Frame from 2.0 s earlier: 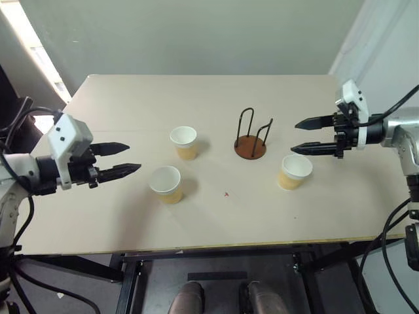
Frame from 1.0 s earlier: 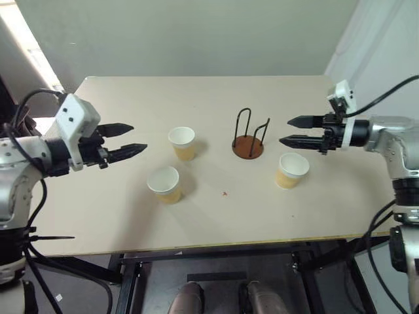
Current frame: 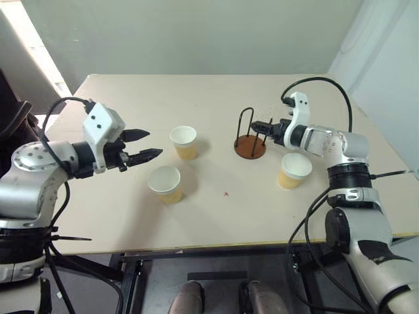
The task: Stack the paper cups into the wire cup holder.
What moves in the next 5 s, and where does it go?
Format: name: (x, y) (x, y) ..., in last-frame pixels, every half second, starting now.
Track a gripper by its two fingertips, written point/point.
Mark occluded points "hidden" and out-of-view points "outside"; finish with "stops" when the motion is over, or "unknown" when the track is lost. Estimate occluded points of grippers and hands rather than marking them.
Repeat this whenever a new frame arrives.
wire cup holder with wooden base: (252, 136) (252, 134) (236, 154) (227, 184) stops
yellow and white paper cup: (294, 171) (294, 171) (294, 171) (294, 171) (294, 171) (296, 172) (296, 172) (295, 172) (260, 138) (238, 143) (227, 152)
left gripper: (150, 133)/(163, 150) (147, 135)/(160, 152) (155, 139)/(166, 158) (179, 166)/(183, 188) (178, 170)/(182, 192) (180, 164)/(184, 187) (181, 165)/(184, 187) (177, 166)/(180, 188) (172, 164)/(177, 185) stops
right gripper: (252, 124)/(251, 127) (256, 124)/(254, 126) (241, 143)/(240, 145) (232, 175)/(230, 177) (236, 188)/(231, 195) (282, 161)/(280, 188) (294, 161)/(294, 188) (296, 172)/(293, 182) (270, 138)/(265, 149) (248, 143)/(245, 154) (236, 150)/(234, 163)

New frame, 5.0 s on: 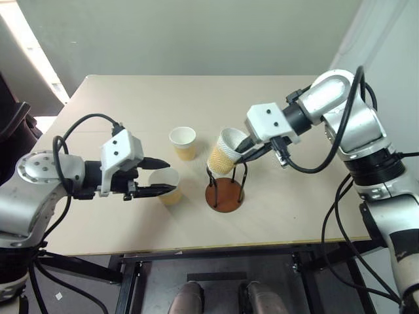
yellow and white paper cup: (227, 152) (230, 154) (226, 174) (224, 181) (226, 181) (227, 181) stops
yellow and white paper cup: (166, 186) (166, 186) (164, 186) (164, 186) (155, 185) (157, 186) (170, 129) (219, 155) (224, 158) (229, 168) (230, 175)
yellow and white paper cup: (184, 143) (184, 143) (182, 144) (181, 144) (183, 143) (184, 143) (189, 143) (189, 143) (193, 144) stops
left gripper: (170, 166)/(177, 187) (172, 165)/(178, 186) (173, 163)/(179, 185) (155, 149)/(160, 170) (158, 162)/(147, 177) (162, 175)/(164, 177) (168, 109)/(170, 113) (228, 142)/(230, 147) (233, 146)/(235, 150) (230, 144)/(231, 153) (213, 123)/(211, 143)
right gripper: (236, 150)/(234, 163) (229, 146)/(243, 177) (214, 151)/(236, 188) (215, 123)/(221, 158) (212, 128)/(211, 162) (215, 132)/(213, 165) (270, 142)/(277, 176) (279, 142)/(281, 175) (281, 152)/(283, 187) (279, 146)/(277, 180) (272, 127)/(266, 160)

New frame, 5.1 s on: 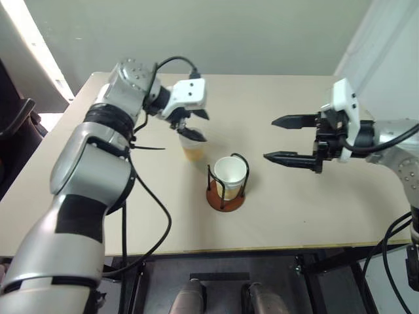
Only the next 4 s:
wire cup holder with wooden base: (227, 184) (230, 184) (230, 184) (231, 186) (229, 186) (230, 180) (231, 175) (230, 172) (219, 173)
yellow and white paper cup: (229, 181) (232, 181) (232, 181) (233, 182) (231, 181) (233, 176) (234, 172) (231, 170) (220, 172)
yellow and white paper cup: (230, 176) (233, 176) (233, 176) (234, 177) (232, 177) (234, 171) (234, 167) (232, 167) (220, 168)
yellow and white paper cup: (192, 143) (195, 145) (191, 141) (211, 147) (227, 159) (228, 146) (229, 145) (233, 161) (220, 163)
left gripper: (209, 119)/(207, 141) (194, 141)/(192, 158) (192, 144)/(193, 148) (205, 150)/(207, 156) (215, 162)/(217, 170) (217, 149)/(219, 157) (219, 144)/(219, 153) (216, 144)/(208, 162) (141, 155)/(143, 177)
right gripper: (271, 123)/(263, 156) (266, 132)/(258, 163) (274, 132)/(265, 164) (290, 142)/(288, 178) (295, 146)/(292, 183) (295, 148)/(292, 184) (295, 148)/(291, 184) (291, 147)/(288, 181) (282, 145)/(280, 171)

